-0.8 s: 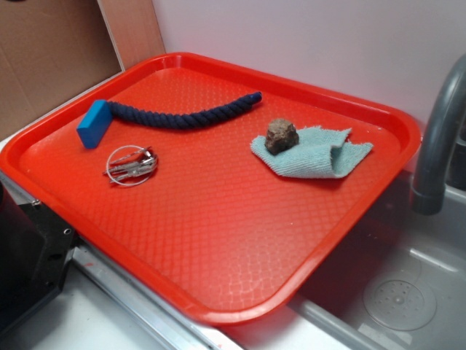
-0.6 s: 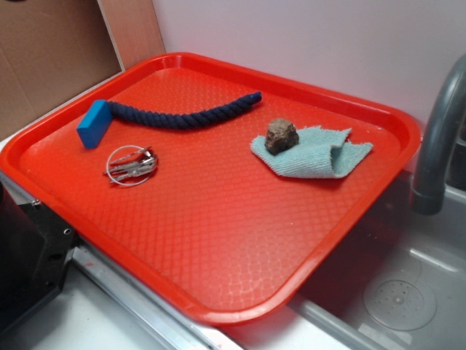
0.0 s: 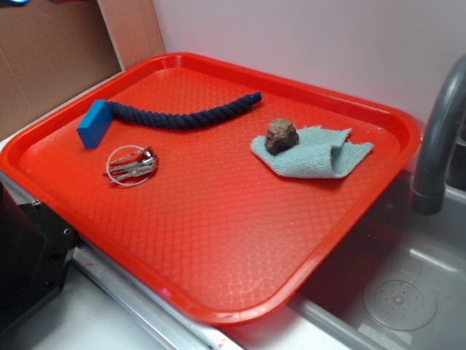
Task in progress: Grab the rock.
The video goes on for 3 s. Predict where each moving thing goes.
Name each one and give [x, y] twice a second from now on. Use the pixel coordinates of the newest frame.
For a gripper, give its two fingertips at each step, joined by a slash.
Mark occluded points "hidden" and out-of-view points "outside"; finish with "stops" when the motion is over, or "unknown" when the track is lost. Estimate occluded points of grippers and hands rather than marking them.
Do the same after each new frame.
brown rock: [281, 136] [281, 136] [281, 136] [281, 136] [284, 134] [273, 124] [224, 75]
robot's right gripper: [32, 8]/[84, 5] [141, 56]/[203, 47] [209, 90]/[268, 77] [248, 125]/[304, 118] [275, 139]/[322, 138] [272, 137]/[309, 137] [228, 91]/[267, 91]

